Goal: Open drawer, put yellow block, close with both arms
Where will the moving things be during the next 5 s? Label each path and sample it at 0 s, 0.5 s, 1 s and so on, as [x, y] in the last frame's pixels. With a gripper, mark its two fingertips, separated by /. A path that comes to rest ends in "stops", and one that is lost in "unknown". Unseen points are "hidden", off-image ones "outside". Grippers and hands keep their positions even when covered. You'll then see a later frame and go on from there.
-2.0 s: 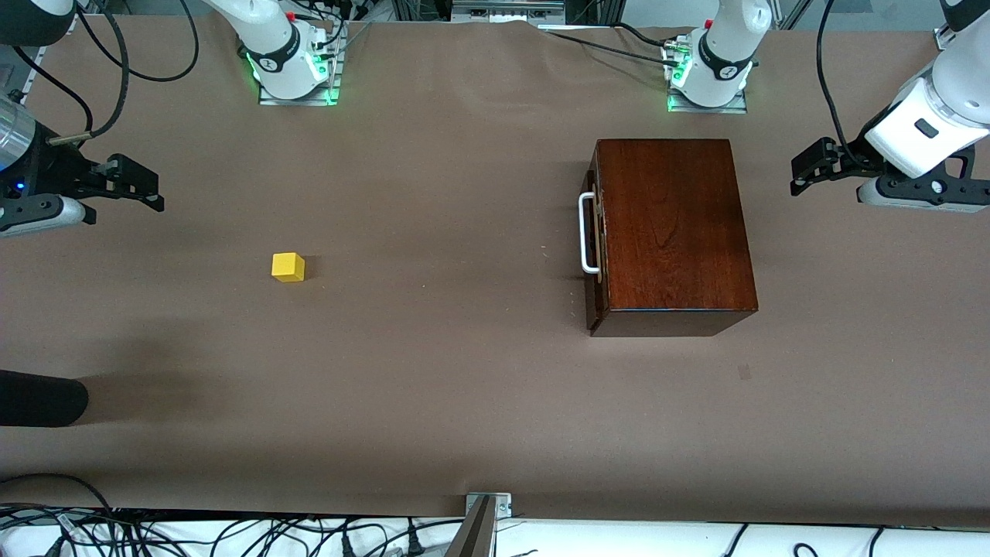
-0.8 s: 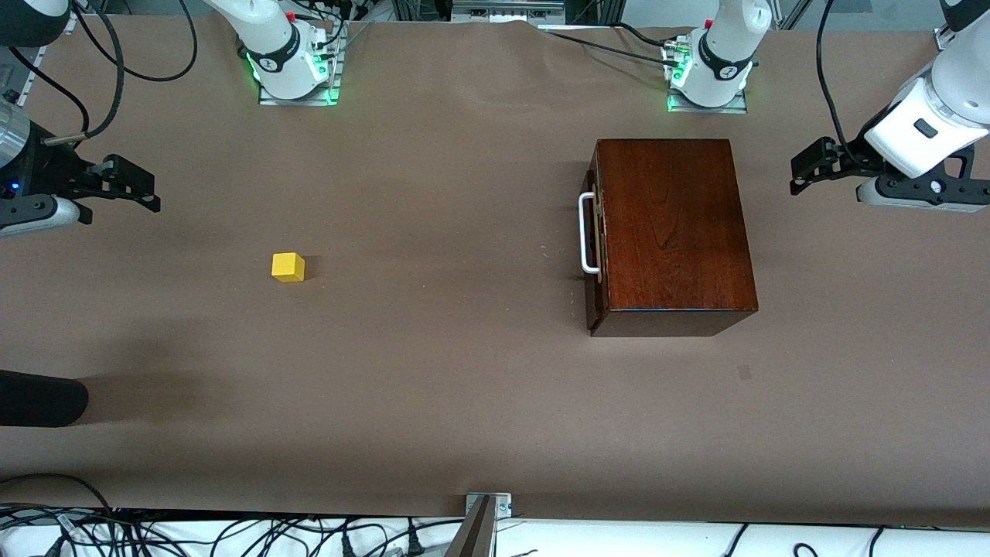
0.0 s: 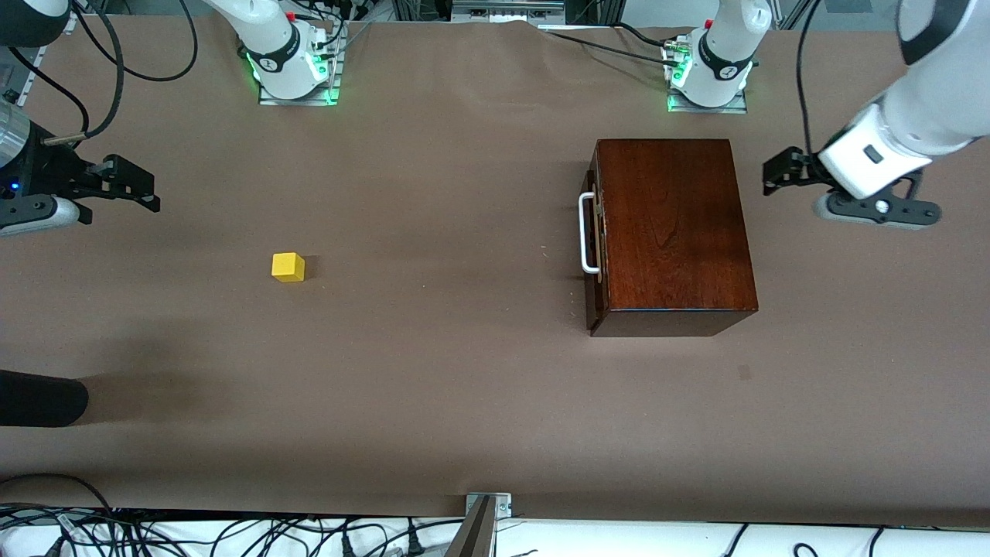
wooden drawer with white handle: [665, 234] [665, 234] [665, 234] [665, 234] [665, 234] [661, 234] [654, 234] [632, 234] [612, 234] [603, 234] [603, 234]
robot's left gripper: [766, 186]/[825, 194] [645, 194]/[702, 204] [558, 217]/[610, 223] [547, 222]/[595, 225] [542, 209]/[585, 208] [547, 218]/[588, 218] [537, 221]/[578, 222] [505, 220]/[546, 220] [485, 219]/[526, 218] [473, 219]/[517, 218] [545, 194]/[600, 191]
robot's right gripper: [93, 218]/[156, 207] [93, 218]/[156, 207] [93, 218]/[156, 207] [93, 218]/[156, 207] [90, 218]/[153, 207] [90, 219]/[153, 209] [90, 217]/[153, 206] [85, 217]/[149, 206] [114, 228]/[174, 215] [150, 240]/[207, 227] [183, 248]/[233, 237]

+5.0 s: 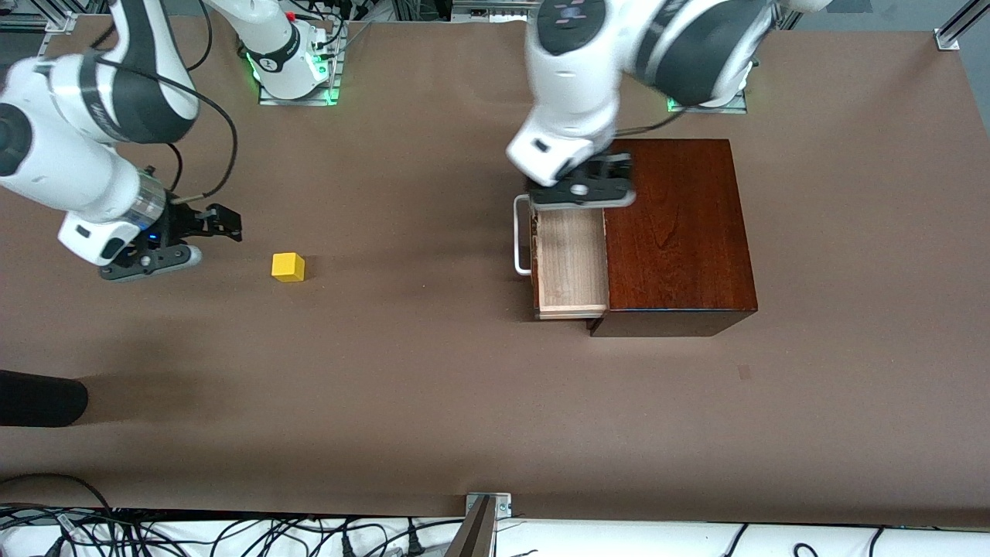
yellow block: [288, 266] [288, 266] [288, 266] [288, 266] [280, 269] hidden [523, 203] [540, 203] [562, 206] [557, 215] [555, 219]
robot's left gripper: [550, 194]/[605, 191] [717, 211]/[780, 220] [795, 217]/[858, 223] [803, 211]/[865, 212] [798, 208]/[860, 211] [798, 207]/[860, 210] [799, 206]/[862, 208] [800, 205]/[863, 207] [796, 203]/[860, 206] [785, 192]/[848, 196] [782, 188]/[844, 193]
robot's right gripper: [185, 248]/[235, 237] [238, 256]/[280, 249] [261, 274]/[301, 268] [269, 274]/[300, 270] [265, 275]/[290, 272] [314, 276]/[342, 264] [461, 241]/[481, 220] [541, 207]/[551, 185] [564, 219]/[568, 197] [558, 228]/[559, 206] [557, 232]/[557, 211]

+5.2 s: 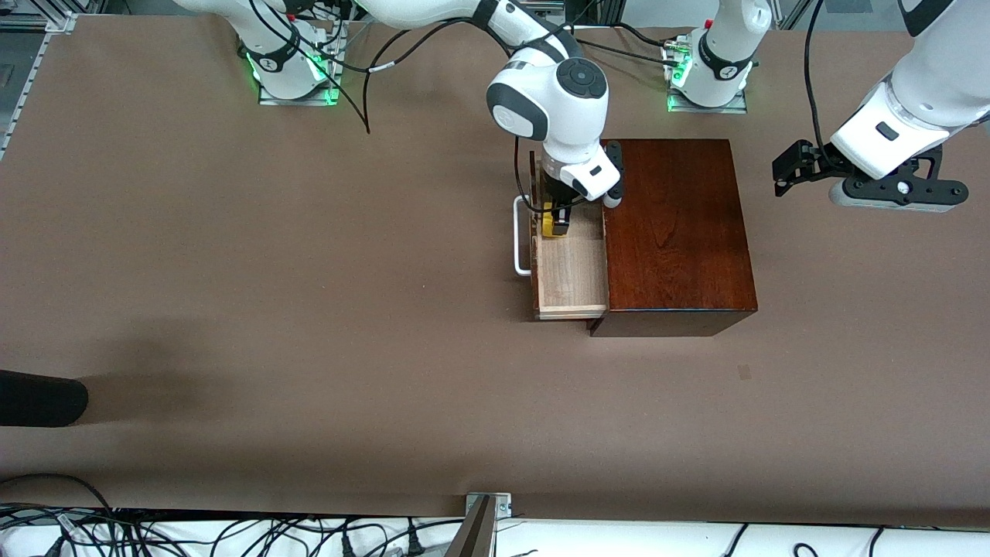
wooden drawer with white handle: [603, 234] [603, 234] [603, 234] [603, 234] [603, 234] [603, 234] [603, 234] [603, 234] [618, 234] [637, 234] [661, 234]
robot's left gripper: [781, 188]/[844, 192] [779, 187]/[842, 192] [766, 176]/[828, 184] [734, 150]/[787, 179] [629, 139]/[661, 182] [521, 167]/[538, 215] [500, 186]/[500, 232] [516, 203]/[512, 245] [520, 204]/[516, 246] [546, 201]/[544, 244] [571, 197]/[572, 241]
robot's right gripper: [557, 234]/[557, 212] [558, 241]/[560, 204] [526, 231]/[540, 187] [311, 285]/[364, 240] [144, 261]/[210, 224] [77, 206]/[142, 183] [89, 198]/[155, 181] [78, 203]/[146, 187] [76, 202]/[144, 186] stops

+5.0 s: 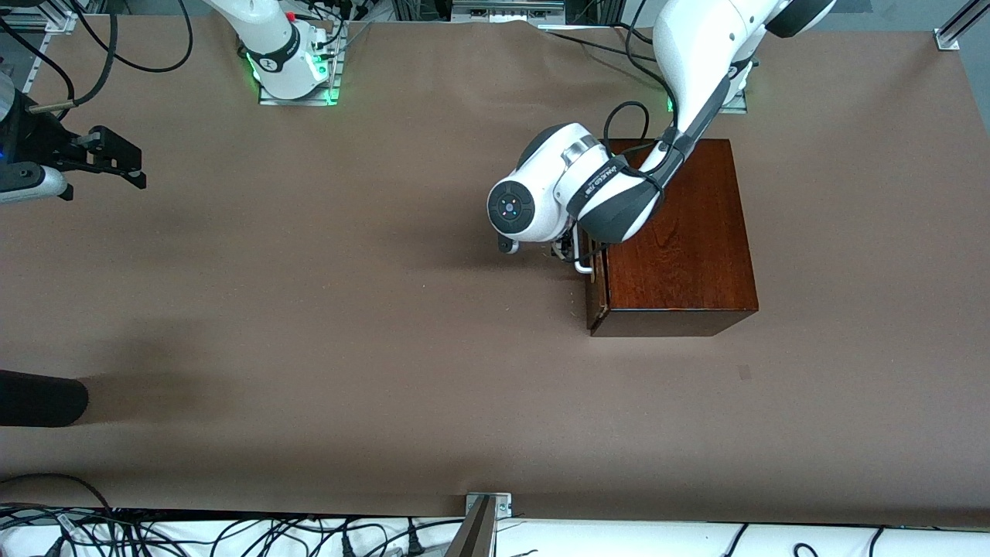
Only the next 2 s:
robot's left gripper: [571, 197]/[572, 241] [577, 192]/[580, 236] [595, 162]/[614, 210] [736, 188]/[785, 228] [791, 196]/[855, 196]

